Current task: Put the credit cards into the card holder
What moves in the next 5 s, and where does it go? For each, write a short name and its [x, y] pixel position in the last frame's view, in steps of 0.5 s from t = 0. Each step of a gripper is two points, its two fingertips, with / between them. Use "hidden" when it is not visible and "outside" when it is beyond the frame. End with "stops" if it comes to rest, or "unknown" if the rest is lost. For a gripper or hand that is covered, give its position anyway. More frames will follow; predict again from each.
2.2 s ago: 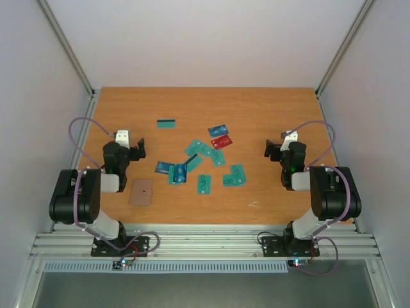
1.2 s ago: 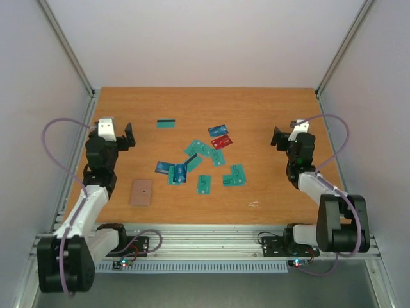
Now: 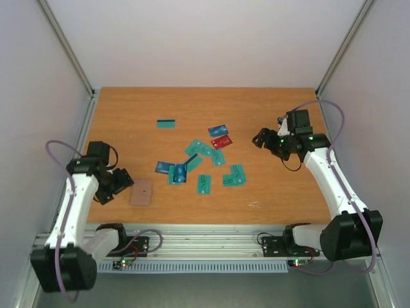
pink card holder: [141, 193] [141, 193] [141, 193] [152, 195] [162, 197] [165, 195] [173, 187] [186, 178] [201, 174] [207, 172] [207, 171]
robot's left gripper: [113, 197]/[131, 184] [120, 191]/[132, 181] [129, 195]/[136, 187] [143, 193]/[148, 187] [149, 199]/[155, 194] [157, 193]/[158, 192] [160, 186]/[161, 186] [178, 173]/[179, 173] [196, 169]/[197, 169] [200, 165]/[201, 165] [201, 164]/[202, 164]
robot's right gripper: [253, 140]/[271, 149] [242, 155]/[261, 161] [242, 159]/[261, 164] [245, 164]/[264, 168] [247, 173]/[266, 177] [245, 174]/[265, 178] [230, 174]/[247, 176] [211, 175]/[227, 173] [209, 173]/[224, 173] stops

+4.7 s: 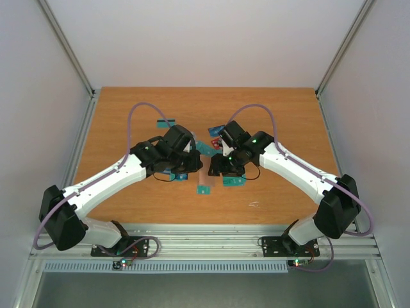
pink card holder: [207, 171] [208, 170] [208, 170] [207, 170] [206, 169] [209, 169] [214, 165] [219, 160] [221, 159] stops
robot's left gripper: [201, 165]/[201, 165] [201, 165]/[202, 164] [202, 165]/[203, 165] [203, 164]/[204, 164] [203, 165]/[203, 165] [203, 163]/[204, 163] [208, 156]/[209, 156] [212, 154]/[212, 154] [215, 153]/[215, 153] stops
robot's right gripper: [209, 174]/[222, 174] [214, 171]/[227, 171] [212, 166]/[225, 166] [208, 169]/[221, 170] [210, 172]/[222, 173] [224, 176]/[236, 178] [228, 166]/[235, 170] [232, 162]/[237, 167] [231, 162]/[234, 165] stops

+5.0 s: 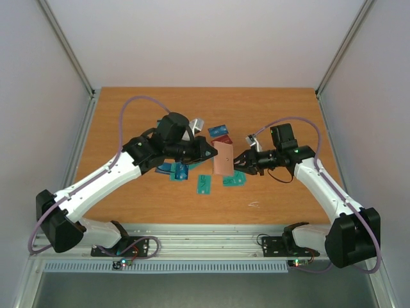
pink card holder: [223, 158] [220, 168] [220, 183] [221, 197] [222, 208] [223, 209] [224, 210] [223, 212] [222, 212] [220, 211] [220, 205]
robot's left gripper: [216, 153]/[216, 153] [211, 163]/[212, 162] [204, 186]/[211, 183] [199, 195]/[214, 194] [213, 196]/[230, 199] [215, 197]/[233, 200] [216, 199]/[233, 202] [208, 199]/[224, 201] [204, 202]/[212, 203] [207, 202]/[207, 202] [206, 196]/[206, 196]
robot's right gripper: [230, 165]/[231, 166] [229, 174]/[229, 174] [229, 197]/[229, 197] [230, 204]/[231, 204] [234, 208]/[235, 209] [234, 207]/[235, 208] [235, 208]/[236, 208] [237, 210]/[238, 210] [238, 211]/[239, 212] [237, 210]/[238, 211] [232, 198]/[240, 201]

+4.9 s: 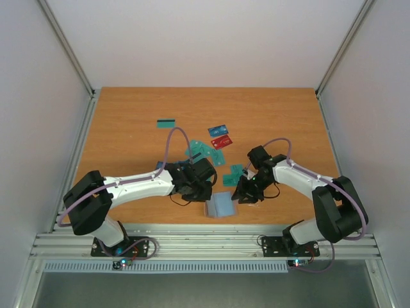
blue VIP card: [181, 170] [181, 170] [181, 170] [181, 170] [181, 170] [181, 170] [184, 180] [195, 194] stops
teal VIP card: hidden [176, 171] [176, 171] [176, 171] [176, 171] [176, 171] [179, 183] [191, 200] [193, 201] stops
robot's left gripper: [206, 197]/[207, 197] [200, 196]/[201, 196] [188, 201]/[195, 200] [168, 186]/[181, 183] [173, 157]/[185, 155] [179, 156]/[187, 155] [174, 171]/[183, 171] [182, 196]/[192, 197] [171, 200]/[183, 199] [171, 213]/[182, 211] [180, 210]/[190, 207]
robot's right gripper: [232, 199]/[239, 202] [235, 192]/[244, 196] [232, 193]/[241, 197] [224, 180]/[233, 184] [218, 168]/[226, 171] [225, 172]/[233, 175] [230, 177]/[238, 180] [233, 187]/[241, 190] [216, 187]/[223, 188] [198, 182]/[204, 183] [196, 190]/[201, 190]

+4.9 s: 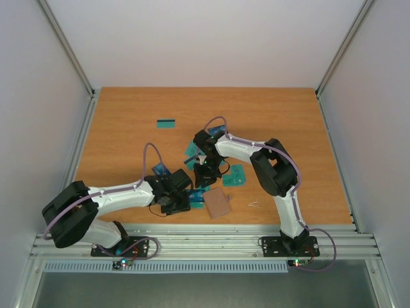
blue VIP card: [194, 196] [194, 205] [194, 213] stops
teal VIP card: [193, 201] [192, 209] [192, 216] stops
teal VIP card: [204, 184] [198, 189] [194, 193] stops
robot's left gripper: [180, 210]/[190, 208] [178, 207]/[187, 204] [178, 206]/[187, 203] [178, 203]/[187, 202] [183, 207]/[193, 207] [178, 212]/[189, 212] [181, 207]/[192, 209] [186, 202]/[197, 206] [186, 204]/[196, 208] [187, 204]/[196, 209] [188, 207]/[197, 211]
robot's right gripper: [196, 187]/[202, 187] [189, 202]/[194, 203] [192, 204]/[197, 205] [209, 210]/[215, 211] [214, 218]/[221, 219] [213, 225]/[222, 227] [205, 228]/[215, 231] [200, 228]/[210, 232] [198, 226]/[208, 230] [198, 225]/[206, 229] [196, 223]/[203, 227]

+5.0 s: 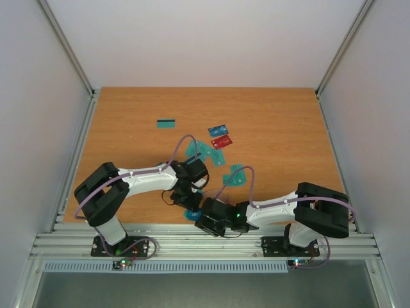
blue VIP card: [195, 214] [195, 214] [196, 215] [197, 214] [191, 212] [173, 208] [166, 205] stops
teal VIP card: [194, 215] [195, 216] [195, 216] [196, 216] [193, 213] [189, 204] [192, 183] [204, 160] [223, 164] [231, 172] [224, 170]
robot's left gripper: [188, 207]/[197, 211] [185, 215]/[194, 219] [184, 217]/[194, 221] [183, 218]/[193, 221] [179, 210]/[189, 213] [169, 198]/[180, 200] [157, 188]/[171, 188] [167, 172]/[183, 169] [177, 176]/[190, 171] [195, 174]/[210, 173] [206, 156]/[213, 159]
robot's right gripper: [196, 223]/[203, 227] [196, 223]/[203, 227] [198, 224]/[203, 227] [200, 224]/[202, 226] [197, 222]/[198, 223] [192, 214]/[192, 214] [190, 195]/[191, 195] [208, 166]/[209, 166] [227, 168]/[227, 168] [235, 177]/[235, 177] [235, 180]/[235, 180]

